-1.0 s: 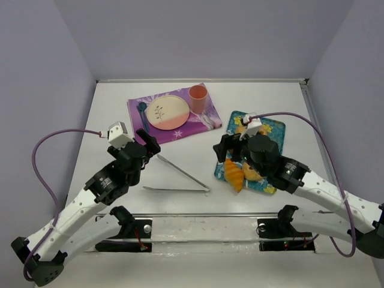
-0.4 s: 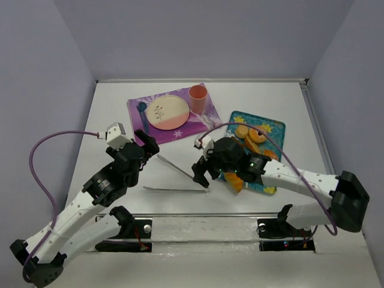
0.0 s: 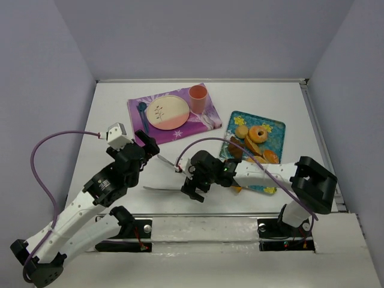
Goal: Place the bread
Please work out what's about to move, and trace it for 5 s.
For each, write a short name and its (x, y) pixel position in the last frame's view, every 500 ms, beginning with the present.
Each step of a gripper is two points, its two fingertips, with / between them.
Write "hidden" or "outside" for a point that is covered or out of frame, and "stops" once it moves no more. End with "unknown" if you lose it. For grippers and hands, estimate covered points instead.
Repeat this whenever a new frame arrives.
metal tongs: (179, 179) (179, 176) (179, 176) (179, 176) (179, 175) (180, 170) (192, 162) (225, 159) (245, 171) (241, 172) (237, 175)
robot's right gripper: (191, 198)/(196, 179) (184, 194)/(190, 176) (182, 184)/(189, 165) (192, 187)/(199, 169) (190, 189)/(196, 172) (186, 180)/(190, 172) (192, 162)/(196, 158) (229, 168)/(234, 167) (248, 179)/(253, 178) (244, 180)/(255, 178) (240, 183)/(253, 181)

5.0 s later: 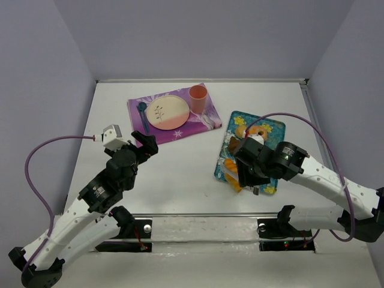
metal tongs: (237, 175) (238, 174) (240, 173) (230, 157) (181, 112) (176, 112) (174, 107) (178, 109) (180, 151) (182, 172) (182, 172)
orange striped croissant: (234, 175) (234, 175) (234, 175) (217, 149) (172, 106) (167, 109) (163, 104) (160, 106) stops
robot's right gripper: (240, 183)/(253, 181) (240, 185)/(253, 183) (243, 185)/(250, 184) (233, 162)/(240, 160) (185, 118)/(191, 116) (179, 118)/(183, 116) (175, 110)/(183, 105) (177, 113)/(184, 109) (185, 161)/(190, 156) (183, 183)/(196, 168) (187, 156)/(203, 145)

